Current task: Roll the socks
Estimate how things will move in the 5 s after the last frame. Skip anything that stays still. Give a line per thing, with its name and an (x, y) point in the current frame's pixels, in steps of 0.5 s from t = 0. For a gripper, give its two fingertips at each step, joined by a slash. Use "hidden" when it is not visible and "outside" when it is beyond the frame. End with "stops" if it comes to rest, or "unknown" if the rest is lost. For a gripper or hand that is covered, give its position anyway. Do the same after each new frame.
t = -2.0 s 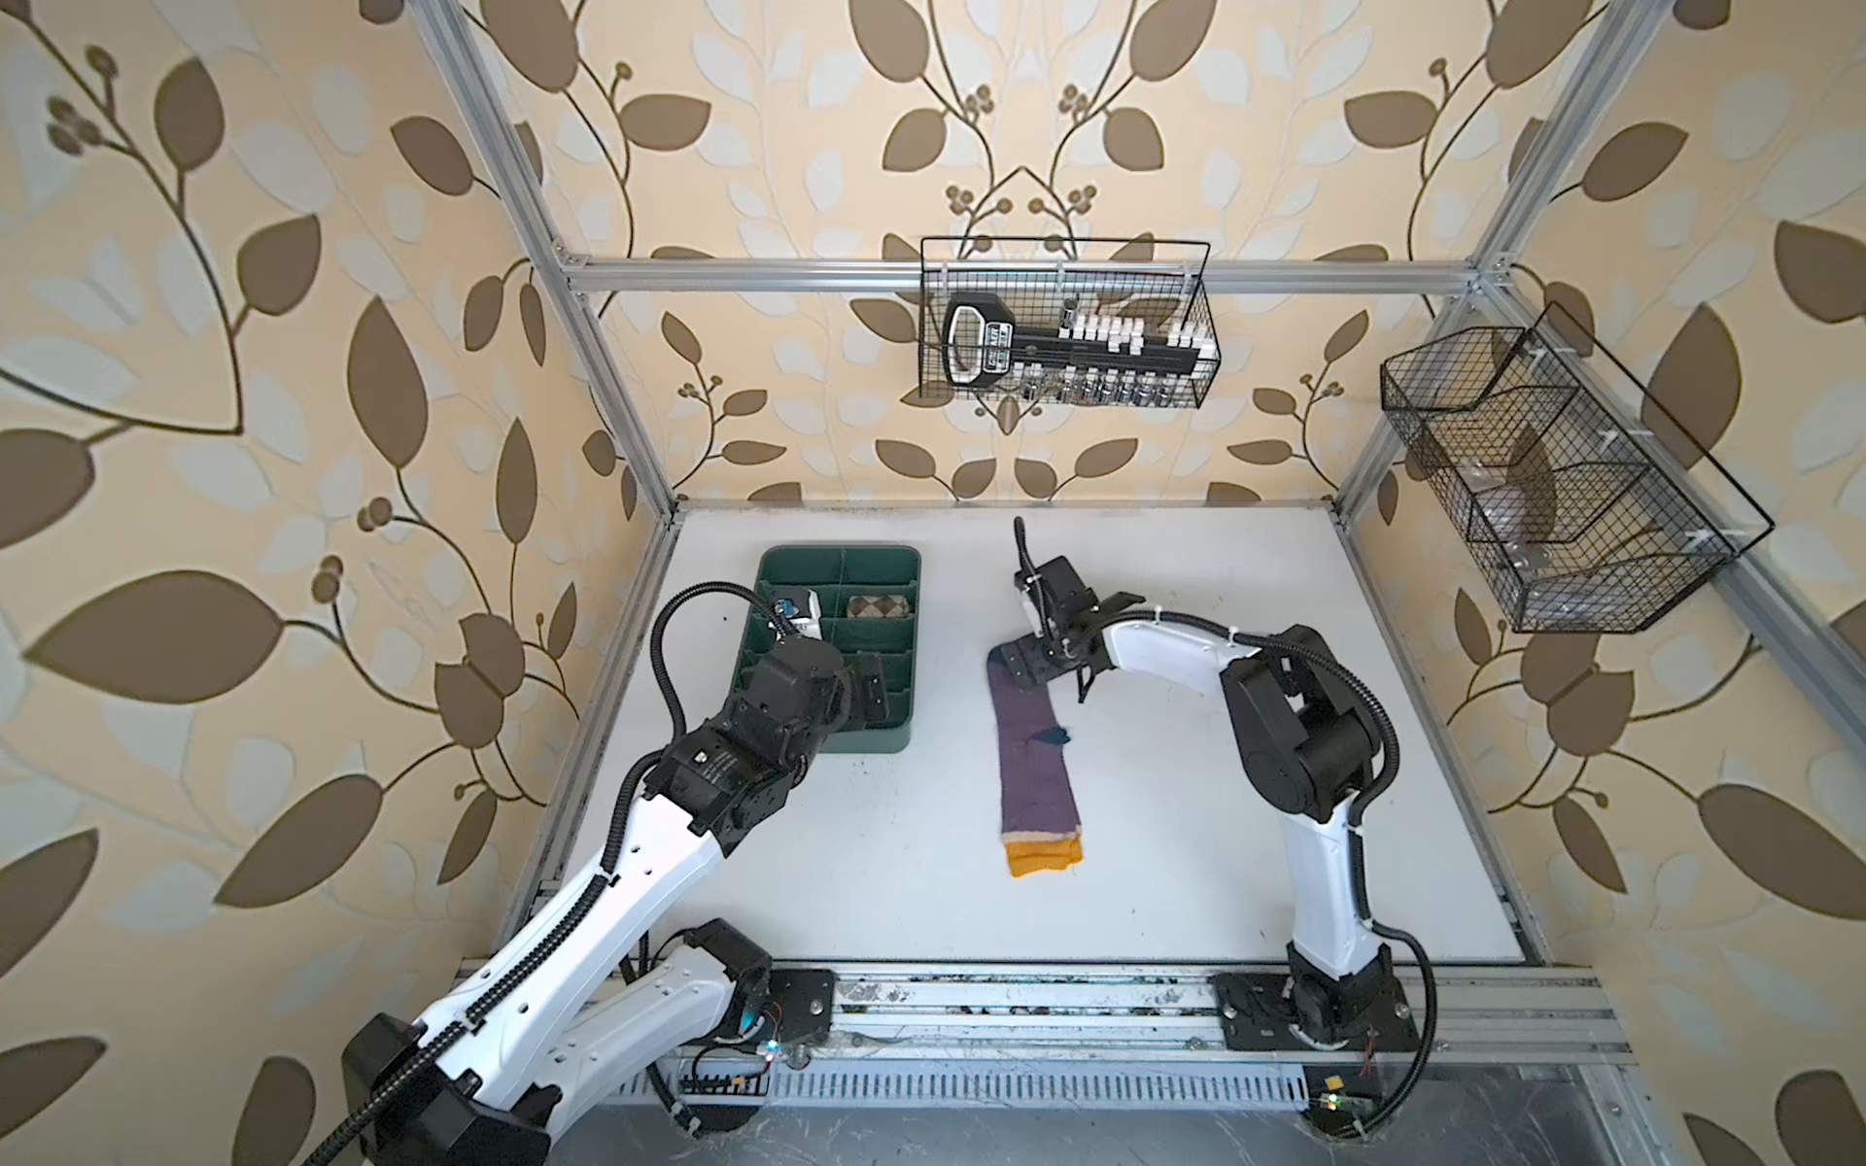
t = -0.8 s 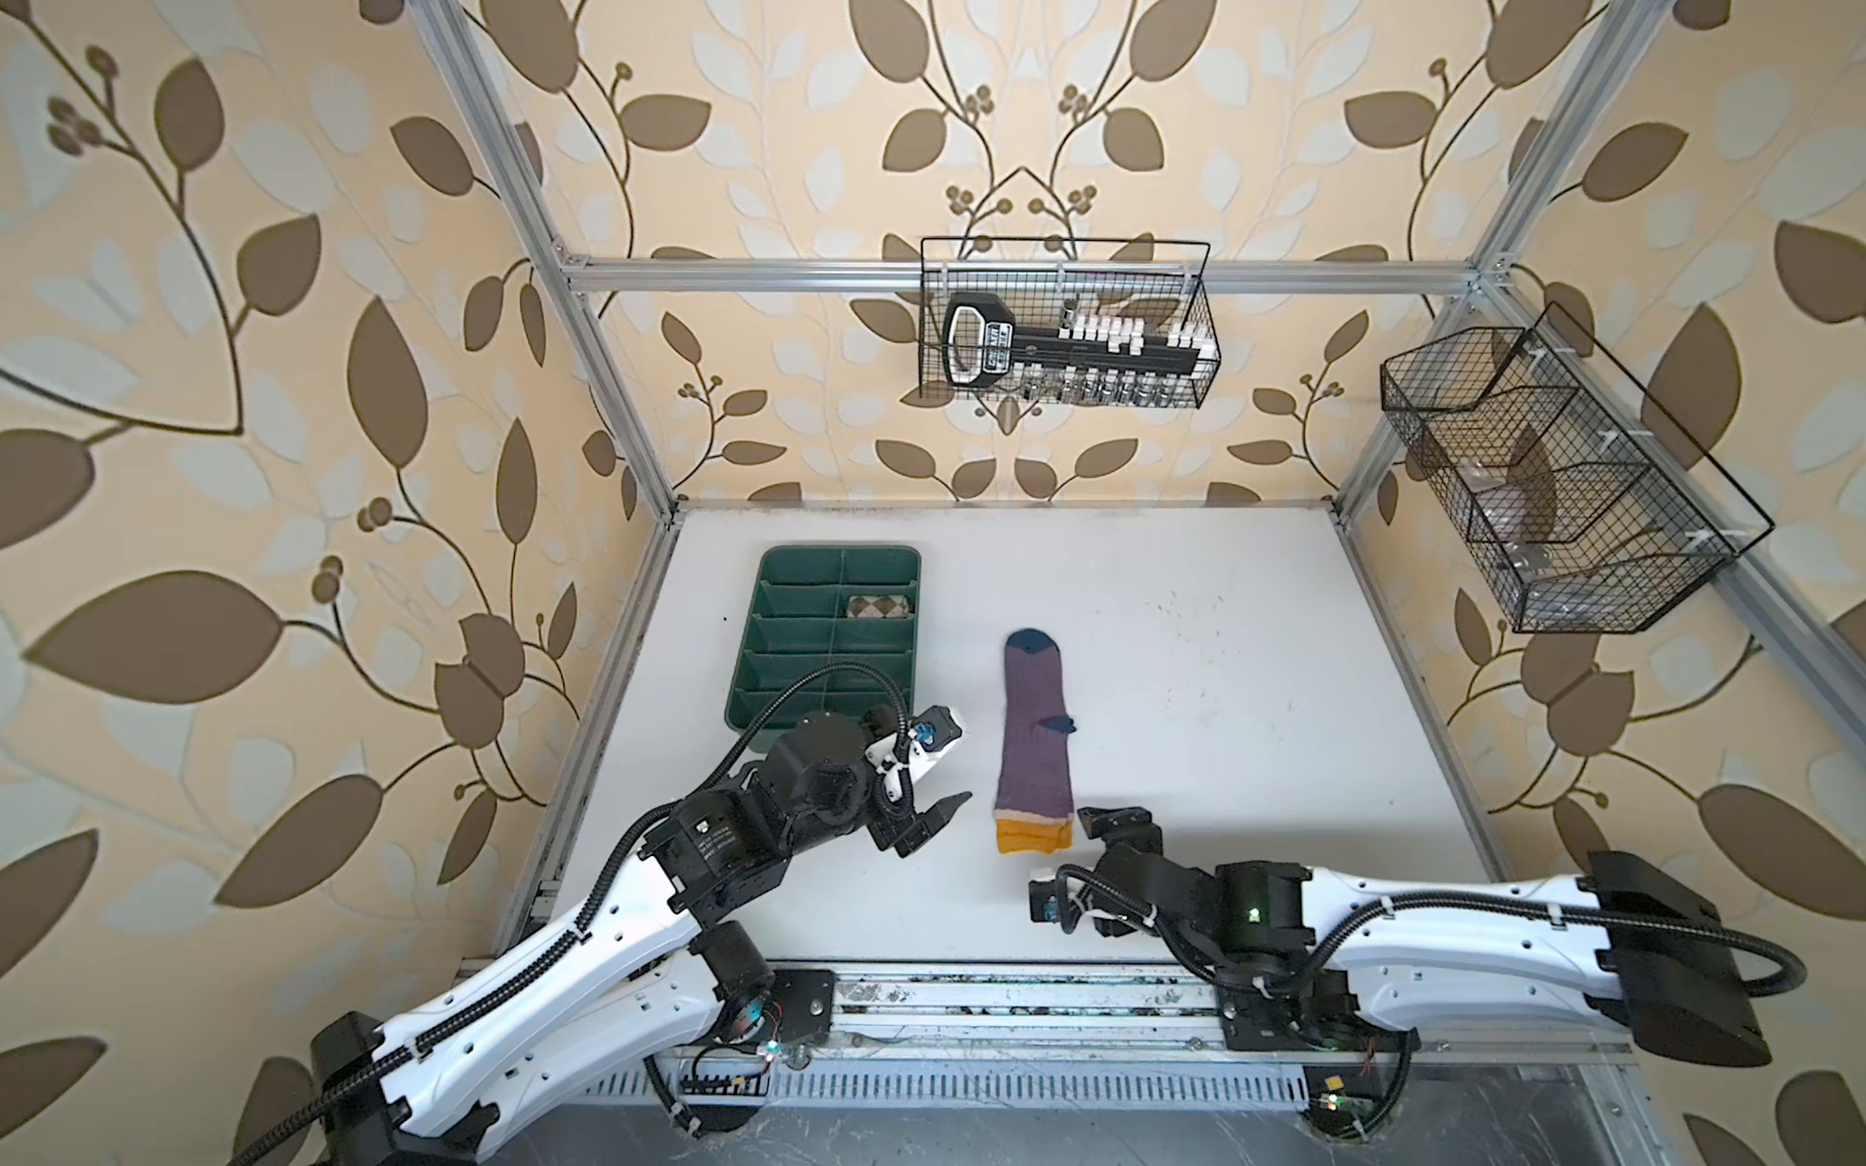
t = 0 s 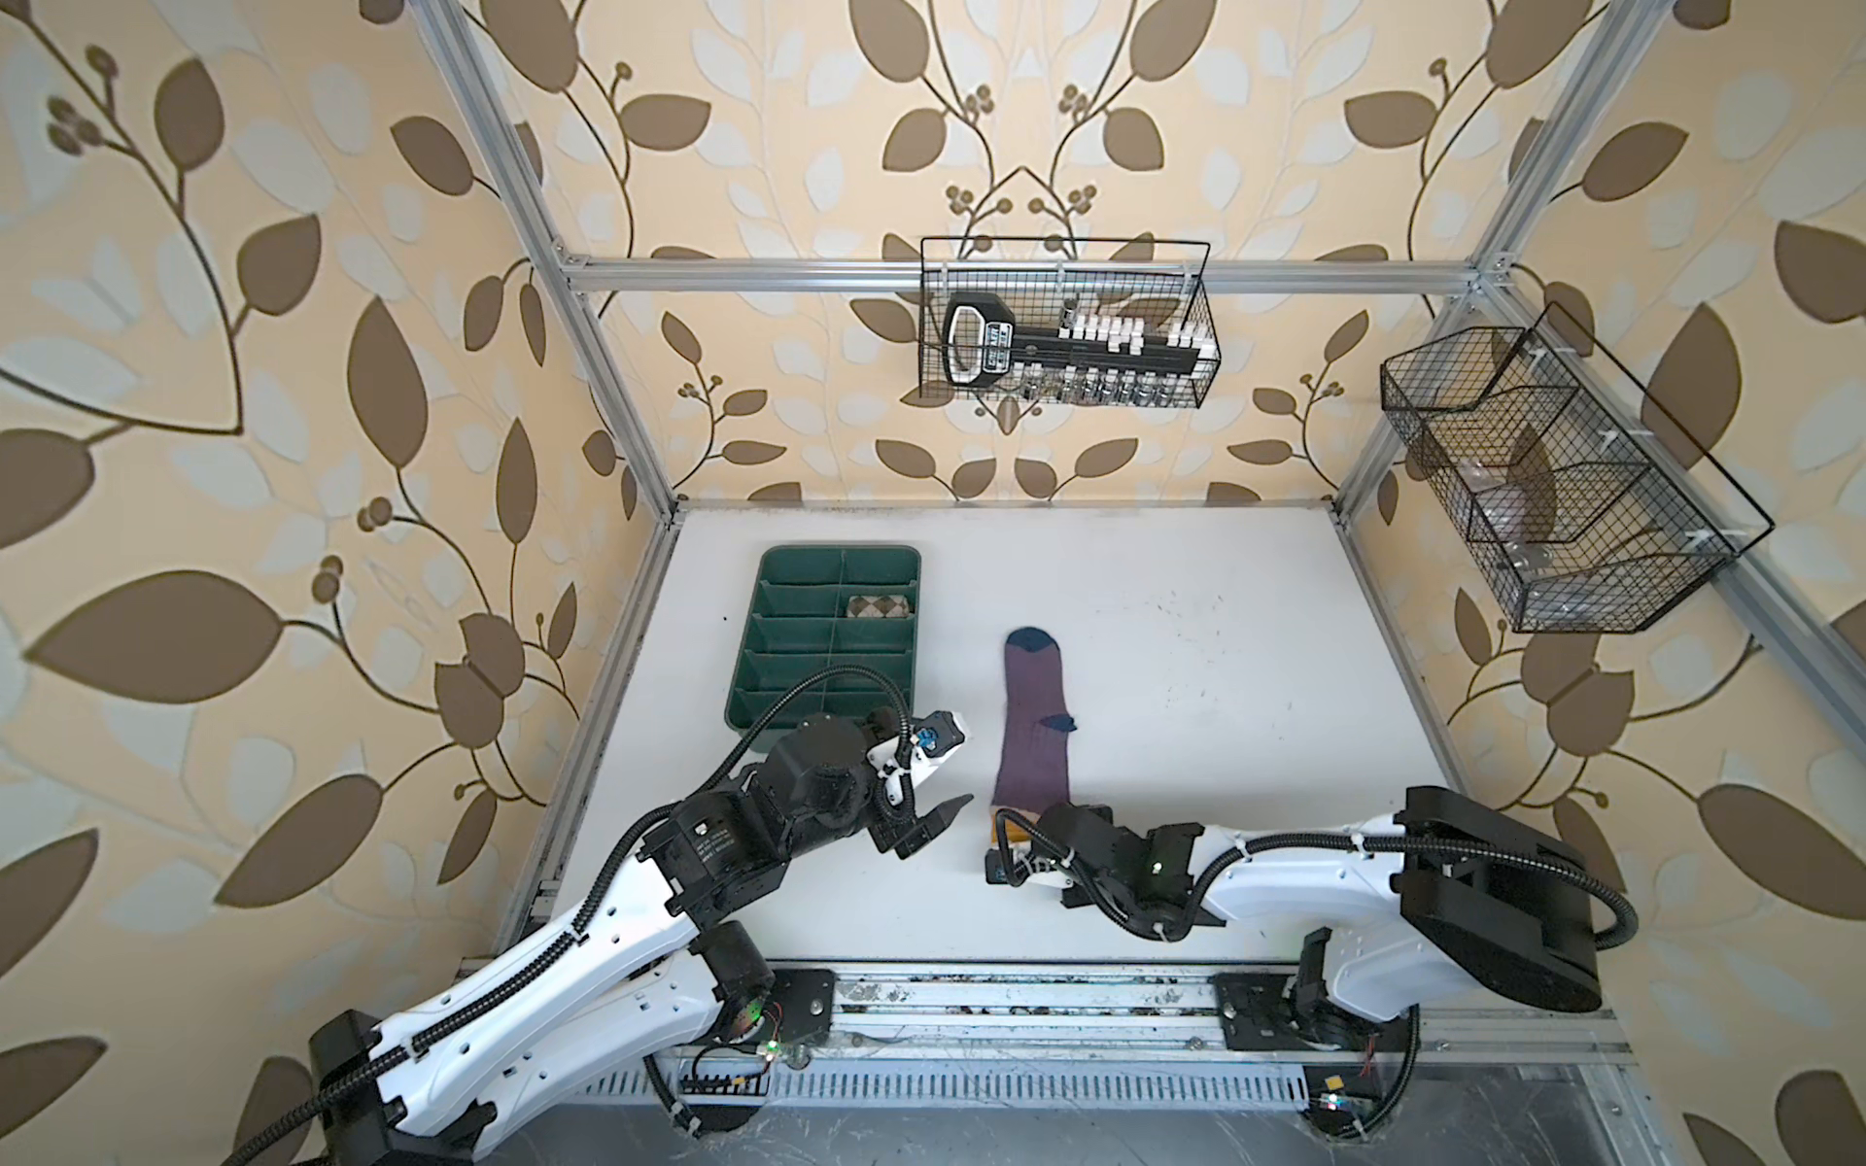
robot's left gripper: (929, 727)/(967, 795) (950, 731)/(971, 809) (1003, 833)/(994, 901) (1024, 826)/(1025, 882) (1034, 837)/(1034, 842) (1053, 844)/(1054, 848) (1040, 846)/(1041, 849) (1039, 844)/(1041, 845) (1039, 843)/(1041, 845) (1037, 822)/(1048, 838) (958, 722)/(983, 756)
robot's right gripper: (1053, 839)/(1052, 831) (1047, 830)/(1048, 822) (1051, 847)/(1054, 841) (1050, 847)/(1052, 842) (1051, 844)/(1054, 835) (1091, 724)/(1127, 689) (1110, 777)/(1142, 711) (1065, 868)/(1061, 807) (1051, 849)/(1051, 815) (1051, 840)/(1051, 837) (1049, 848)/(1049, 845)

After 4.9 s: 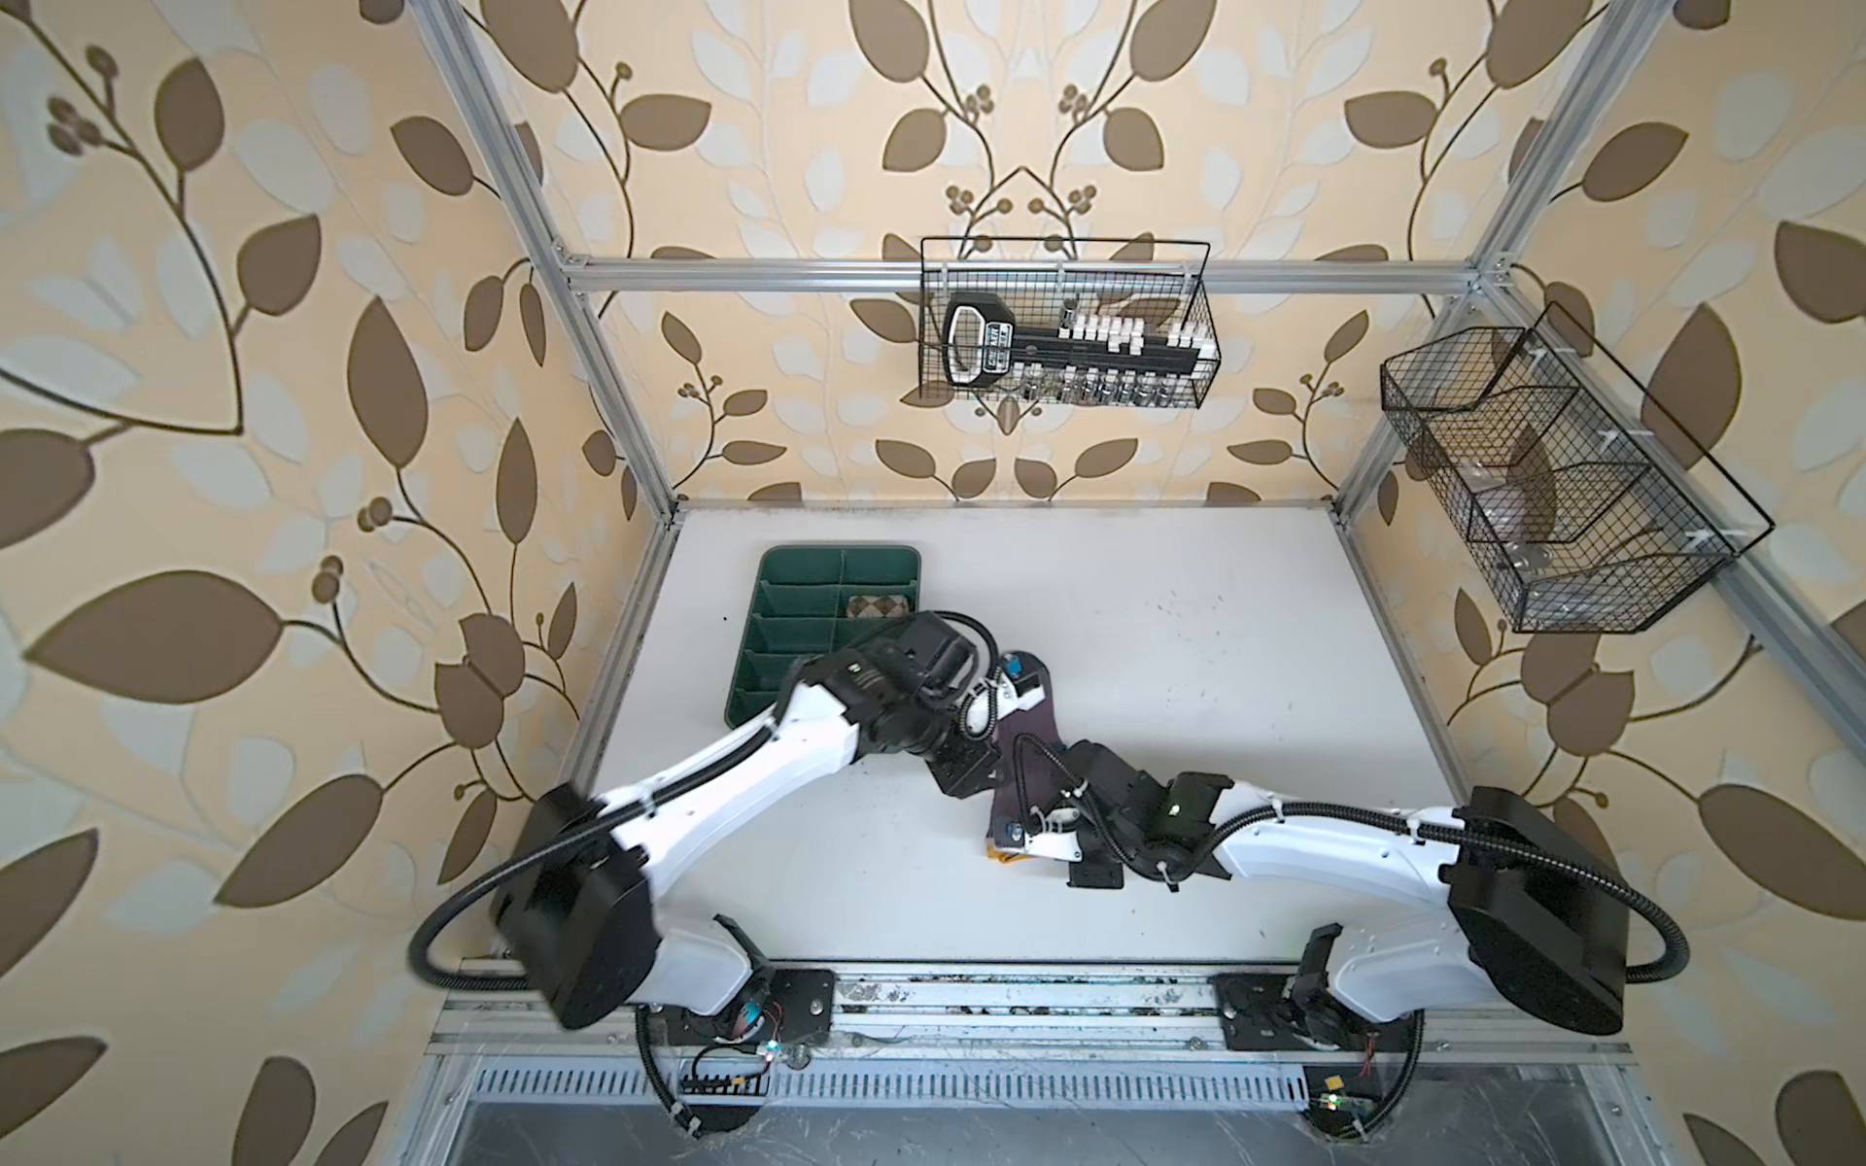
robot's left gripper: (988, 748)/(1007, 777) (973, 771)/(982, 835) (1025, 862)/(1017, 904) (1032, 833)/(1033, 856) (1037, 832)/(1037, 839) (1032, 813)/(1033, 818) (1030, 806)/(1032, 809) (1030, 812)/(1032, 814) (1029, 811)/(1033, 815) (1019, 770)/(1034, 790) (928, 681)/(956, 734)
robot's right gripper: (1048, 848)/(1048, 845) (1052, 855)/(1052, 853) (1050, 853)/(1050, 851) (1049, 852)/(1049, 851) (1057, 821)/(1061, 795) (1143, 695)/(1176, 665) (1068, 828)/(1075, 778) (1051, 834)/(1049, 789) (1041, 810)/(1041, 807) (1054, 819)/(1054, 816) (1046, 838)/(1046, 835)

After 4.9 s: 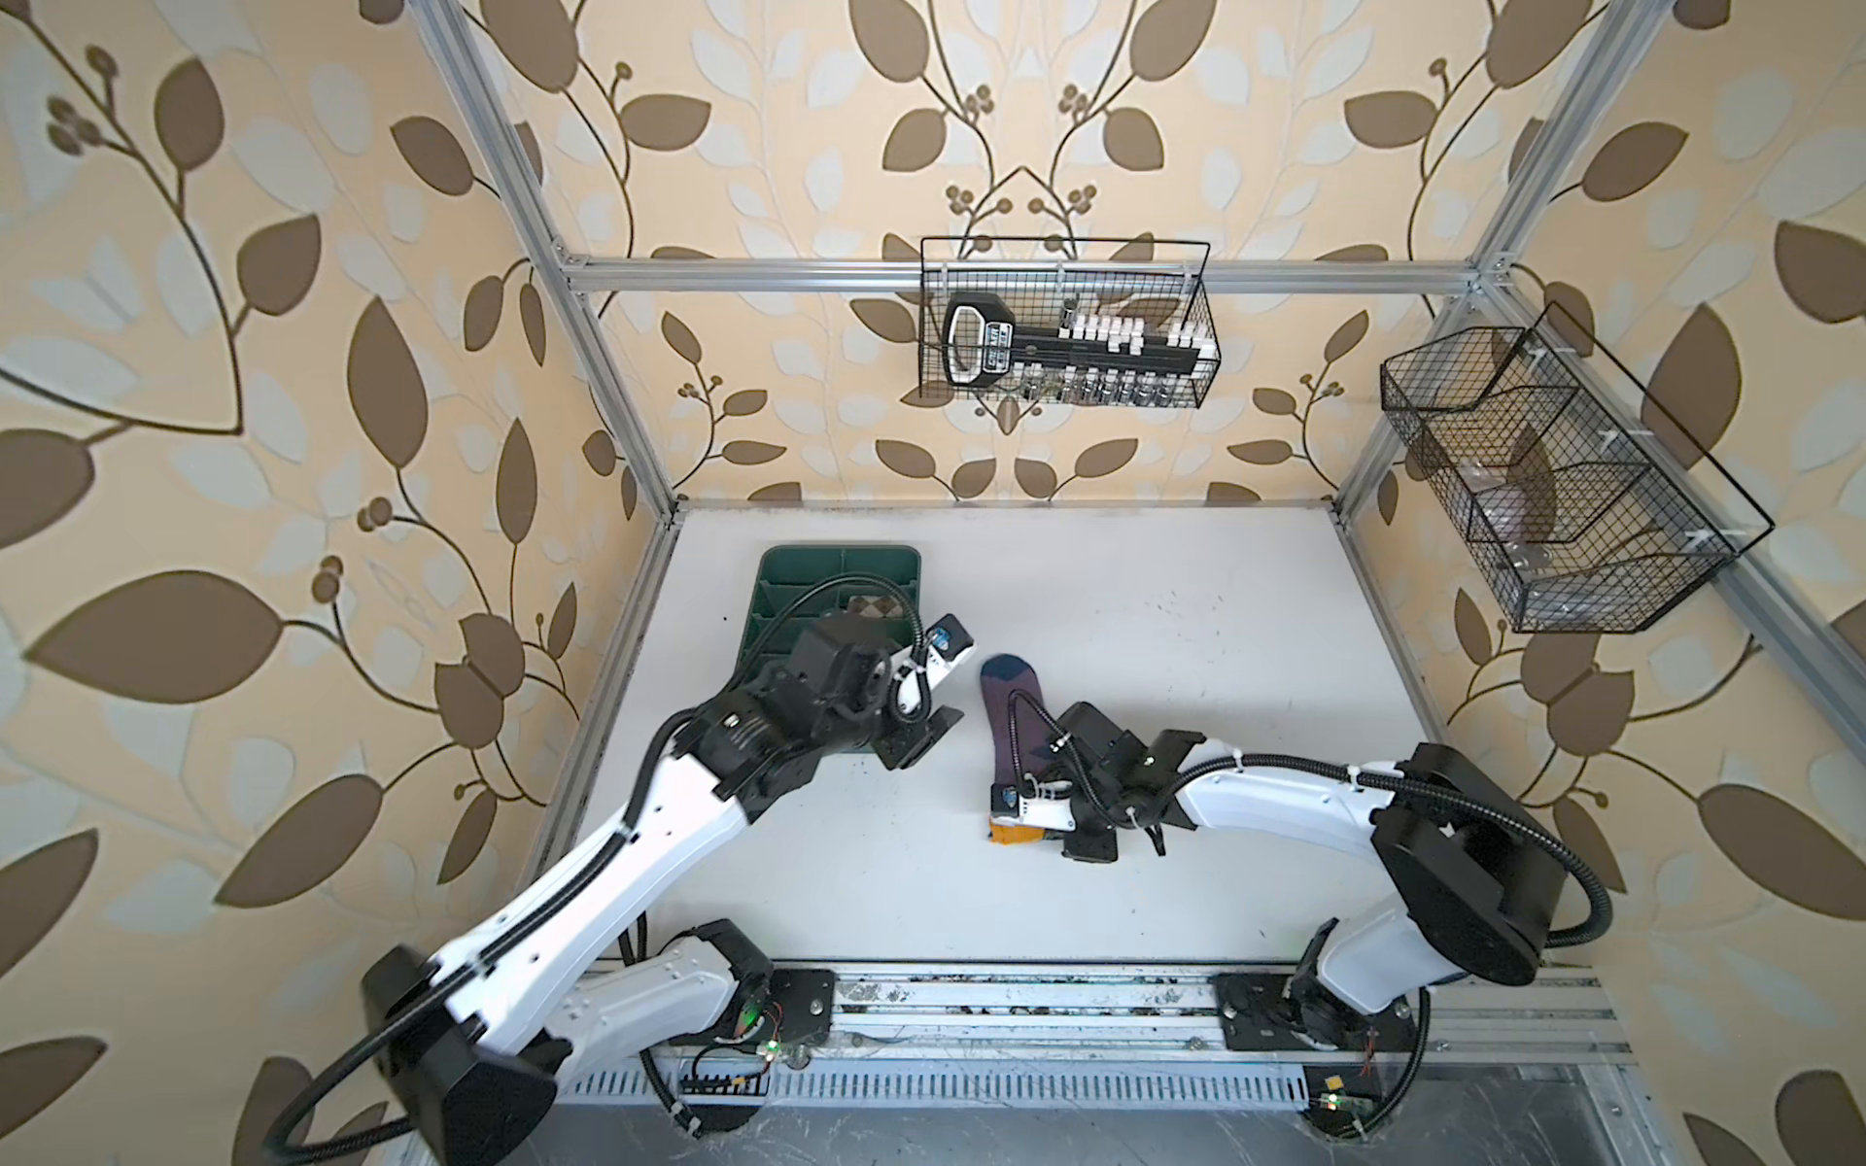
robot's left gripper: (926, 671)/(959, 717) (992, 821)/(986, 879) (1005, 809)/(1003, 853) (1008, 835)/(1008, 841) (1010, 830)/(1010, 835) (1011, 831)/(1013, 835) (1012, 831)/(1014, 835) (1010, 832)/(1012, 836) (999, 805)/(1013, 828) (939, 732)/(964, 769) (913, 730)/(936, 784)
robot's right gripper: (1048, 836)/(1048, 833) (1047, 838)/(1047, 835) (1048, 842)/(1048, 839) (1058, 817)/(1064, 778) (1173, 678)/(1254, 649) (1093, 816)/(1117, 747) (1059, 865)/(1058, 816) (1026, 830)/(1026, 816) (1029, 830)/(1029, 826) (1042, 856)/(1042, 853) (1024, 840)/(1025, 837)

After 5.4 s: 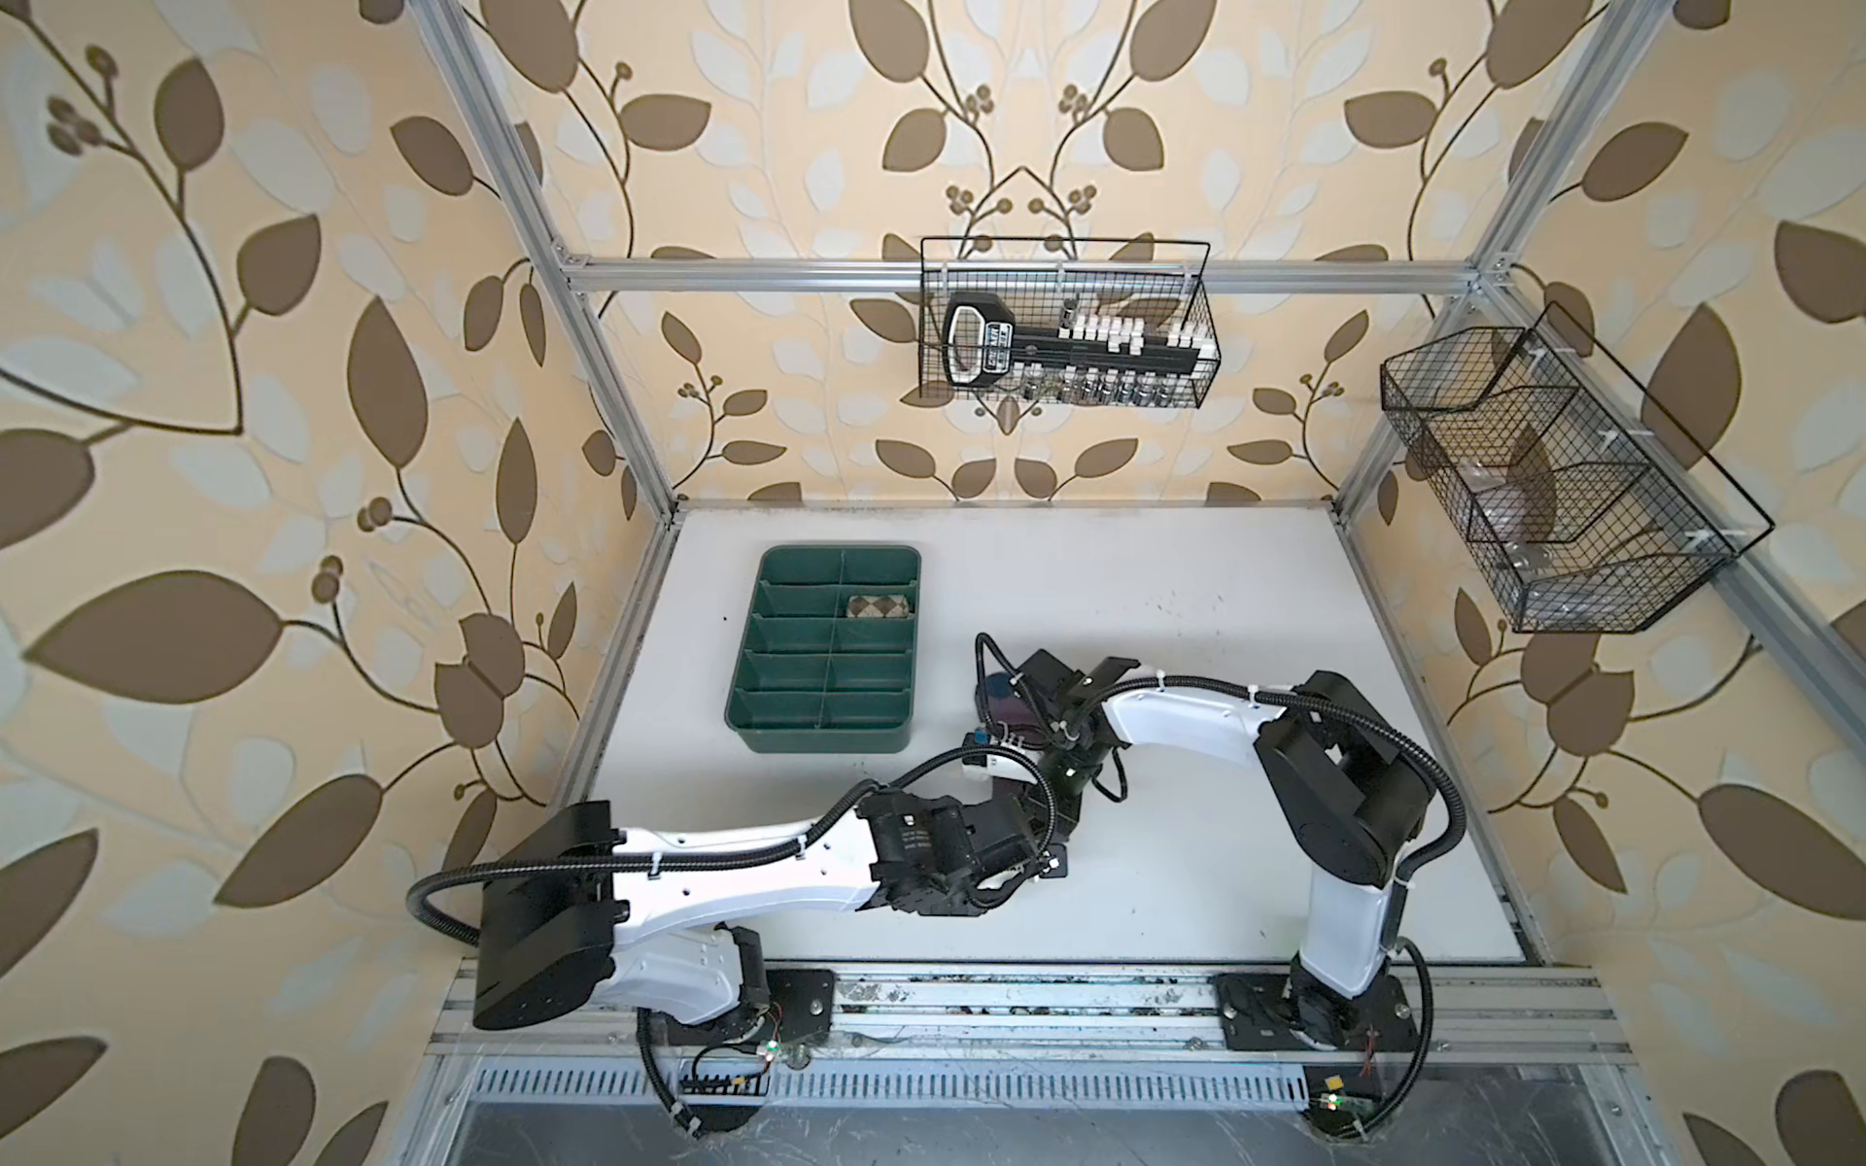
robot's left gripper: (968, 825)/(969, 880) (1007, 821)/(1009, 864) (1013, 825)/(1013, 831) (1018, 820)/(1019, 827) (1023, 822)/(1025, 826) (1024, 821)/(1026, 824) (1024, 822)/(1026, 825) (1017, 817)/(1020, 820) (983, 765)/(999, 789) (882, 676)/(920, 726) (980, 802)/(979, 864)
robot's right gripper: (1020, 837)/(1021, 834) (1021, 836)/(1021, 834) (1030, 834)/(1032, 827) (1120, 714)/(1139, 698) (1213, 677)/(1249, 662) (1060, 834)/(1067, 792) (1043, 834)/(1042, 796) (1031, 817)/(1030, 795) (1029, 829)/(1029, 824) stops

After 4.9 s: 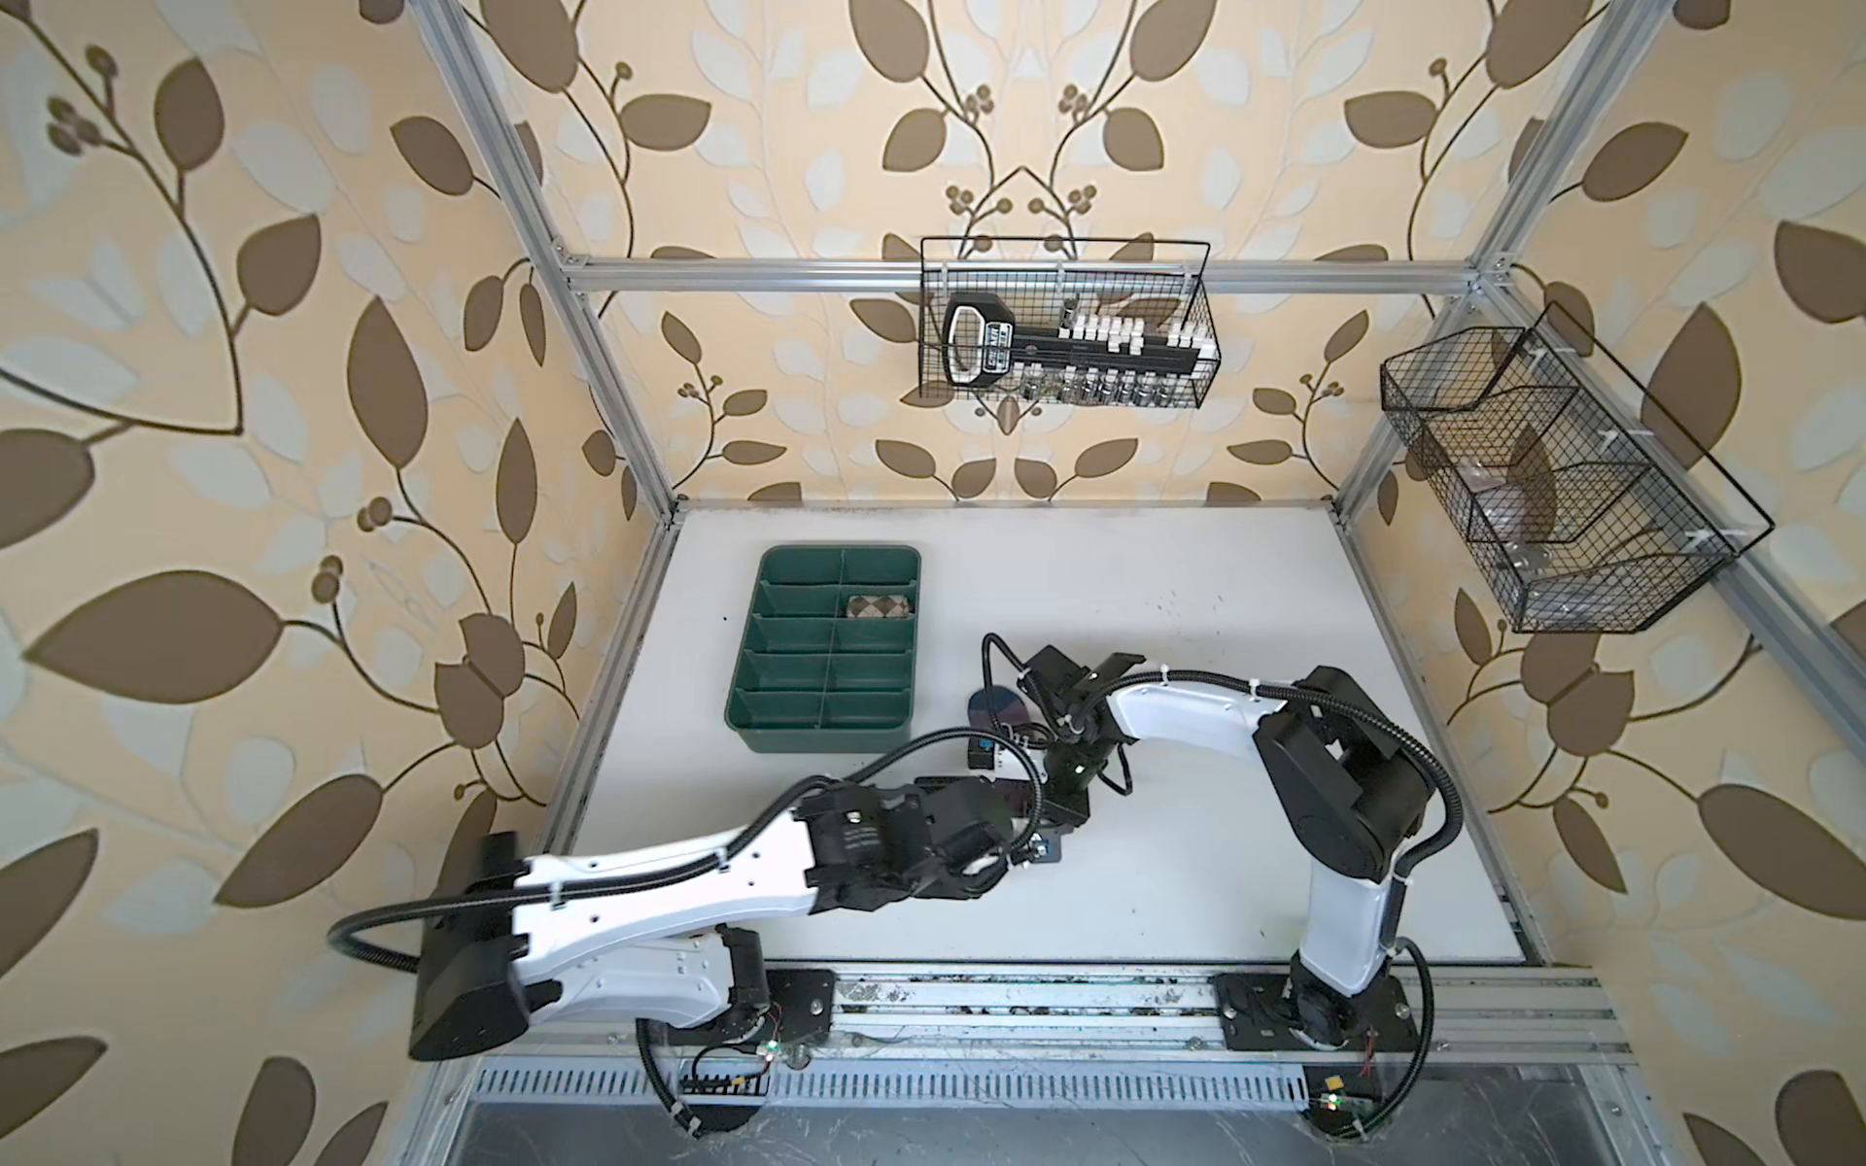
robot's left gripper: (968, 791)/(970, 855) (1012, 805)/(1013, 856) (1018, 808)/(1019, 819) (1007, 804)/(1009, 813) (1010, 805)/(1012, 812) (1010, 806)/(1012, 813) (1005, 803)/(1009, 812) (972, 738)/(993, 776) (842, 636)/(916, 693) (962, 767)/(979, 851) (1008, 796)/(1010, 853)
robot's right gripper: (1027, 834)/(1027, 826) (1029, 831)/(1029, 822) (1048, 812)/(1051, 788) (1158, 676)/(1194, 652) (1070, 778)/(1088, 727) (1047, 832)/(1043, 787) (1024, 803)/(1022, 791) (1040, 836)/(1038, 825) stops

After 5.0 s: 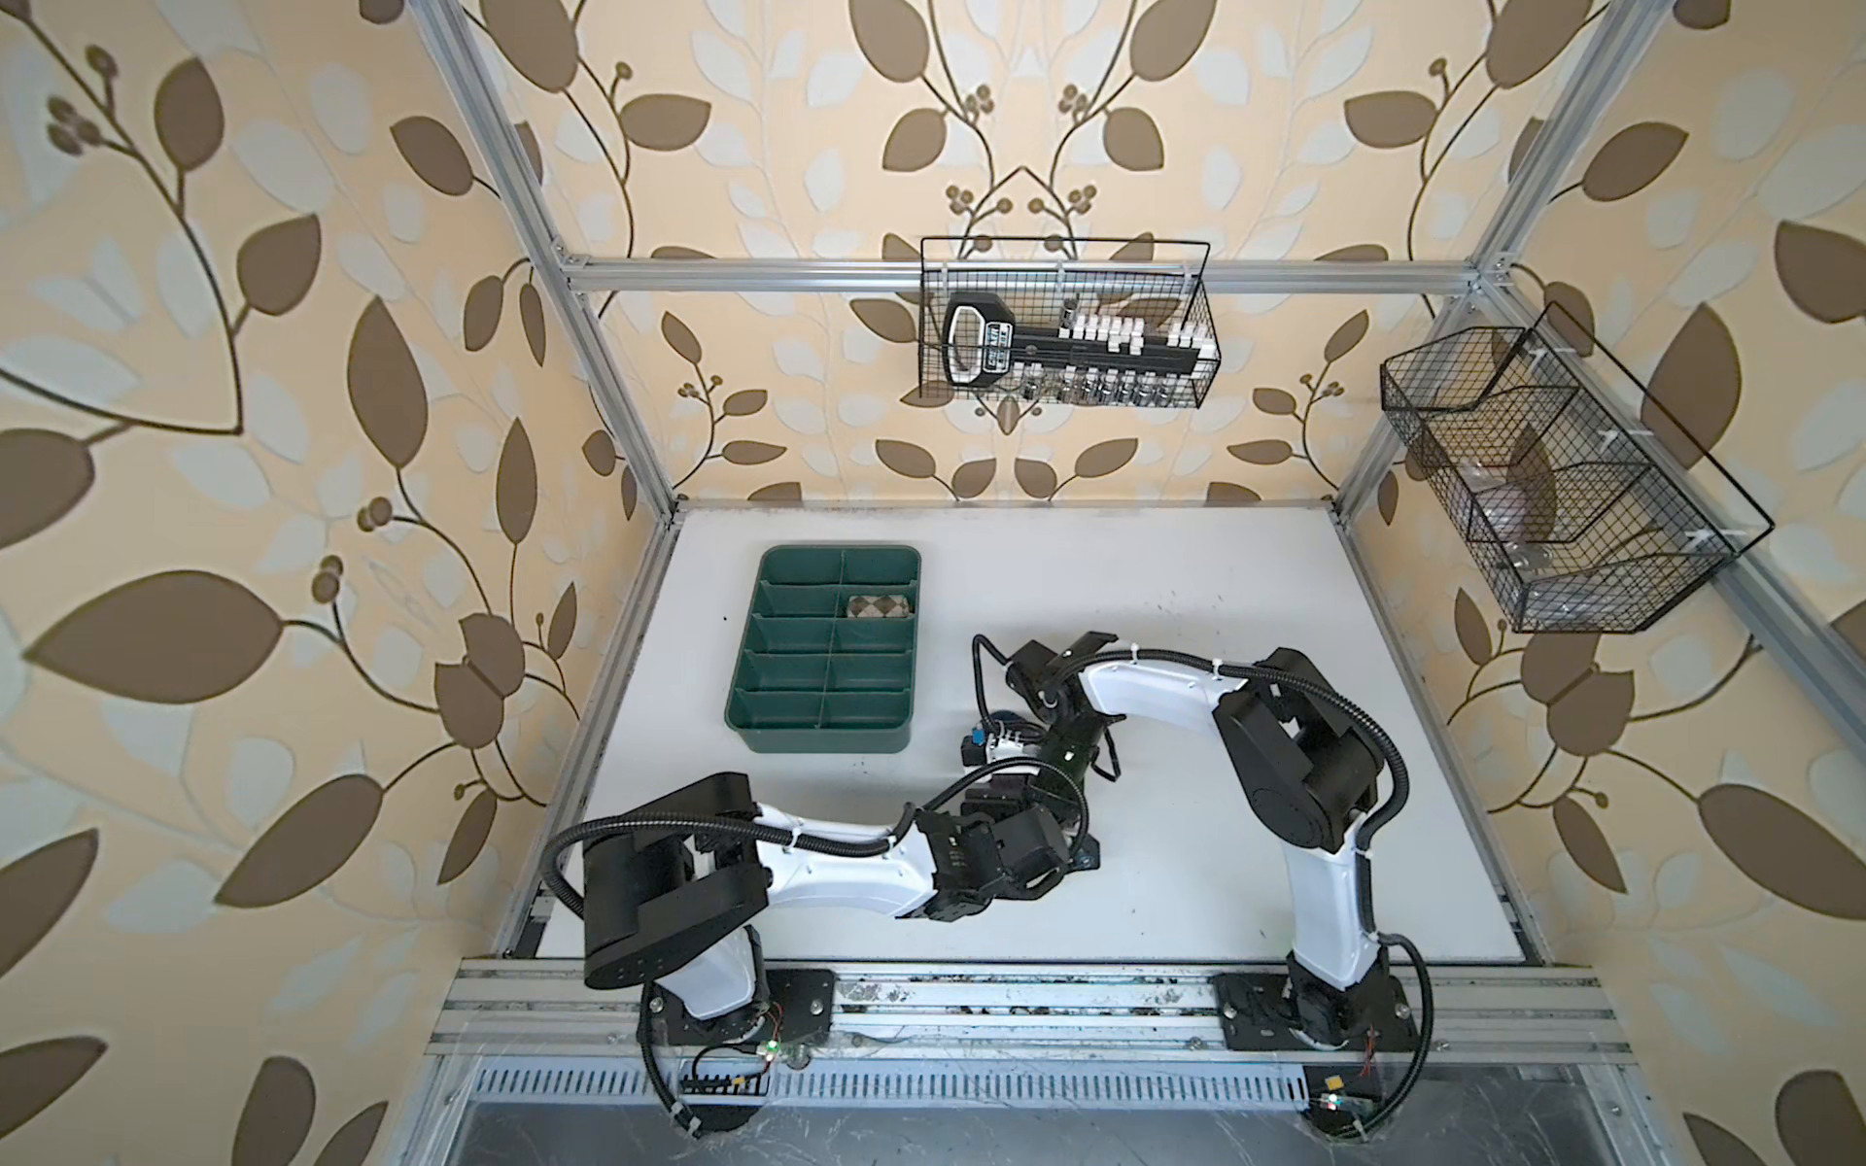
robot's left gripper: (1008, 796)/(1010, 853) (1027, 815)/(1027, 820) (1030, 825)/(1030, 832) (1027, 833)/(1029, 838) (1028, 836)/(1030, 840) (1027, 838)/(1030, 843) (1012, 819)/(1024, 840) (904, 642)/(944, 685) (967, 761)/(969, 832) (1010, 790)/(1005, 869) (1029, 816)/(1030, 825)
robot's right gripper: (1029, 840)/(1030, 834) (1047, 816)/(1050, 804) (1135, 673)/(1192, 636) (1118, 726)/(1157, 673) (1070, 869)/(1066, 814) (1057, 849)/(1052, 805) (1044, 826)/(1044, 821) (1068, 856)/(1068, 849) (1049, 835)/(1049, 829) stops

